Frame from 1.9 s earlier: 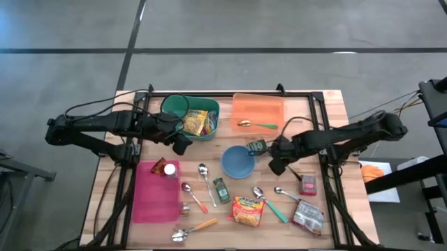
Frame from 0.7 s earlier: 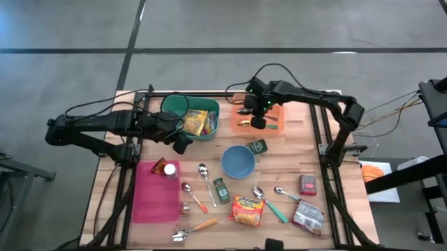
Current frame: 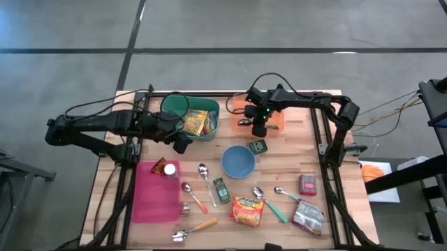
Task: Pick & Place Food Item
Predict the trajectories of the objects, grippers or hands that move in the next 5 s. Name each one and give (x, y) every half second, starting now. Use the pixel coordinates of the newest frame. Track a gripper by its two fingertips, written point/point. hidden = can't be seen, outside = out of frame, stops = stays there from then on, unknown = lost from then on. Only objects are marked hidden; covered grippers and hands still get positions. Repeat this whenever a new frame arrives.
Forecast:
spoon with light blue handle: (288, 195) (288, 195) (288, 195) (288, 195) (288, 195) (288, 195) (288, 195) (288, 195) hidden (288, 195) (282, 174)
robot's right gripper: (253, 125)/(253, 125) (253, 126)/(253, 126) (254, 128)/(254, 128) (253, 131)/(256, 125) (252, 124)/(257, 117) (264, 142)/(268, 134) (276, 170)/(280, 161) (283, 190)/(287, 181) (286, 200)/(290, 190) (288, 194)/(288, 193) (280, 182)/(281, 182)

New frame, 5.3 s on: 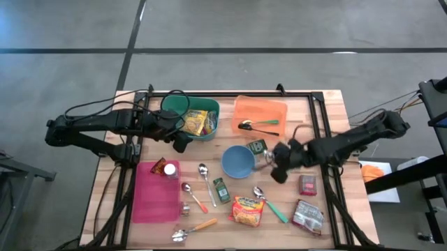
spoon with light blue handle: (279, 162) (268, 132) (259, 110) (256, 118) (256, 121) (256, 124) (256, 127) stops
robot's left gripper: (185, 134)/(192, 140) (185, 135)/(192, 140) (185, 136)/(192, 141) (184, 138)/(191, 144) (184, 138)/(191, 144) (183, 138)/(190, 144) (183, 138)/(190, 144) (183, 138)/(190, 144) (183, 138)/(190, 144) (183, 138)/(191, 144) (187, 144)/(195, 150)
robot's right gripper: (274, 161)/(274, 161) (266, 123)/(266, 122) (255, 111)/(255, 110) (254, 119)/(254, 119) (254, 122)/(254, 122) (252, 125)/(252, 124) (253, 127)/(253, 127) (253, 129)/(255, 125) (253, 129)/(256, 121) (254, 125)/(258, 117) (255, 122)/(259, 114)

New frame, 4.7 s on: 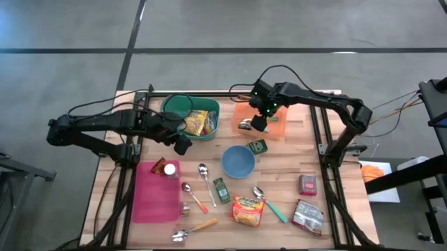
robot's left gripper: (185, 139)/(192, 145) (189, 145)/(196, 152) (190, 157)/(193, 167) (194, 158)/(198, 167) (198, 154)/(202, 164) stops
robot's right gripper: (255, 123)/(260, 115) (255, 123)/(260, 114) (259, 129)/(263, 121) (265, 139)/(270, 131) (271, 154)/(273, 143) (267, 156)/(264, 145) (262, 152)/(258, 142) stops

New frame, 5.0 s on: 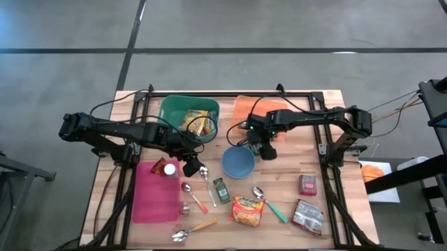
green spice tin: (257, 148) (257, 148) (257, 148) (257, 148) (257, 148) (257, 148) (257, 144) (257, 118) (256, 93) (252, 82) (245, 79)
robot's left gripper: (197, 156)/(201, 165) (197, 156)/(201, 165) (197, 156)/(201, 165) (197, 155)/(201, 165) (197, 155)/(201, 165) (197, 155)/(201, 165) (197, 155)/(201, 165) (201, 146)/(206, 156) (210, 120)/(218, 127) (207, 89)/(218, 98) (218, 85)/(229, 96)
robot's right gripper: (259, 151)/(257, 140) (259, 155)/(257, 139) (259, 157)/(254, 142) (257, 158)/(252, 143) (258, 160)/(253, 145) (258, 156)/(255, 147) (259, 154)/(258, 144) (258, 142)/(260, 132) (247, 105)/(252, 99) (249, 81)/(251, 80) (242, 78)/(241, 79)

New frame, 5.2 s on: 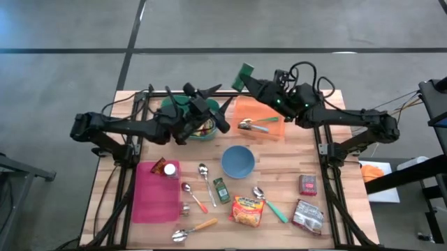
green spice tin: (242, 77) (239, 79) (238, 80) (238, 79) (237, 79) (212, 95) (187, 110) (177, 131) (166, 156) (157, 175) hidden
robot's left gripper: (222, 85)/(233, 96) (231, 84)/(242, 96) (233, 85)/(240, 93) (233, 85)/(239, 91) (230, 83)/(235, 89) (206, 81)/(211, 86) (176, 101)/(180, 105) (171, 134)/(174, 138) (160, 157)/(161, 162) (152, 172)/(152, 178) (156, 181)/(156, 187)
robot's right gripper: (241, 75)/(240, 75) (237, 77)/(237, 77) (235, 80)/(235, 80) (236, 79)/(236, 79) (236, 80)/(236, 78) (237, 78)/(237, 76) (233, 84)/(237, 80) (235, 96)/(243, 90) (249, 97)/(258, 90) (258, 98)/(268, 91) (257, 100)/(267, 93)

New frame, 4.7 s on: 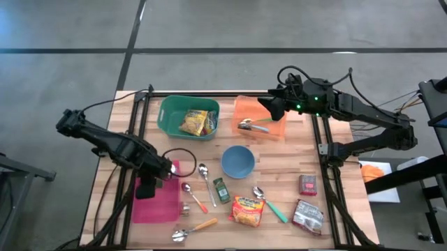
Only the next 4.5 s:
robot's left gripper: (153, 179)/(153, 185) (156, 181)/(156, 187) (158, 176)/(159, 181) (159, 175)/(159, 180) (160, 174)/(161, 182) (159, 173)/(160, 181) (160, 170)/(161, 178) (174, 164)/(175, 173) (183, 160)/(184, 169) (189, 157)/(190, 166)
robot's right gripper: (258, 100)/(267, 92) (258, 101)/(267, 93) (258, 101)/(267, 94) (258, 101)/(267, 94) (258, 101)/(267, 94) (258, 101)/(267, 94) (259, 109)/(268, 102) (275, 132)/(288, 127) (282, 148)/(297, 144) (291, 166)/(308, 164)

